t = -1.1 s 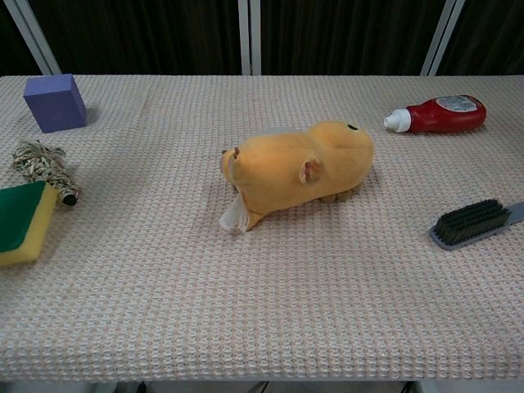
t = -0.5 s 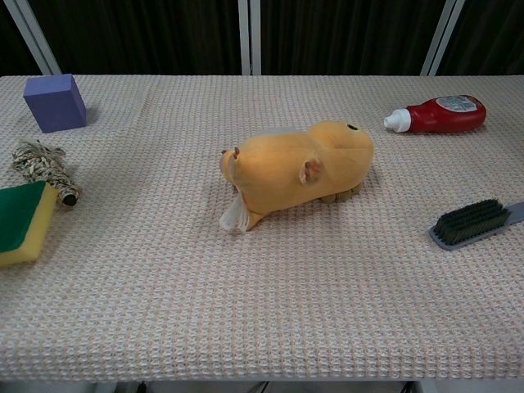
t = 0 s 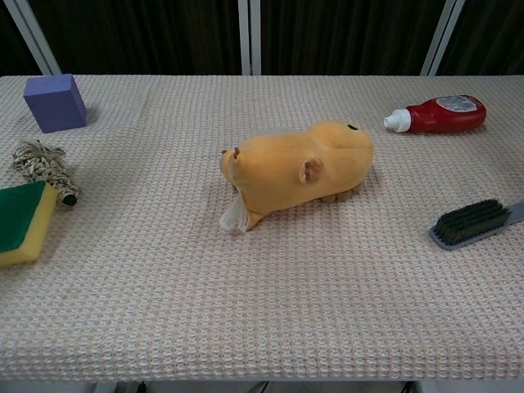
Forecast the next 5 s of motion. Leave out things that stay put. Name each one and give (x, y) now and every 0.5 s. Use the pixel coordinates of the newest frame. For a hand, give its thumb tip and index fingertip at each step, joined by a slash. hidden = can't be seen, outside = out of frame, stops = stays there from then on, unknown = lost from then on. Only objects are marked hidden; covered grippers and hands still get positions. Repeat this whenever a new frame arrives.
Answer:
orange plush toy: (298, 169) (298, 169) (298, 169) (298, 169) (298, 169) (298, 170) (312, 169) (308, 167) (306, 165) stops
five-fingered robot hand: outside outside (257, 142)/(210, 100) (260, 169)/(216, 133) (256, 176)/(221, 146) (259, 179)/(236, 156) (255, 178)/(250, 161) (258, 177)/(239, 159) (257, 173)/(225, 148) (255, 164)/(205, 125) (259, 160)/(220, 129)

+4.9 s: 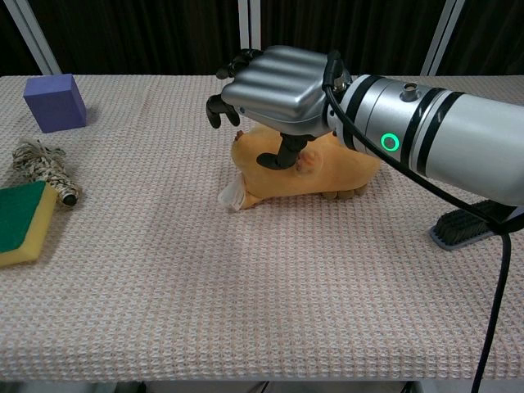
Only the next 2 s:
five-fingered robot hand: (259, 160)/(216, 126) (258, 162)/(233, 139) (257, 161)/(246, 145) (271, 154)/(192, 74) (509, 96)/(491, 0)

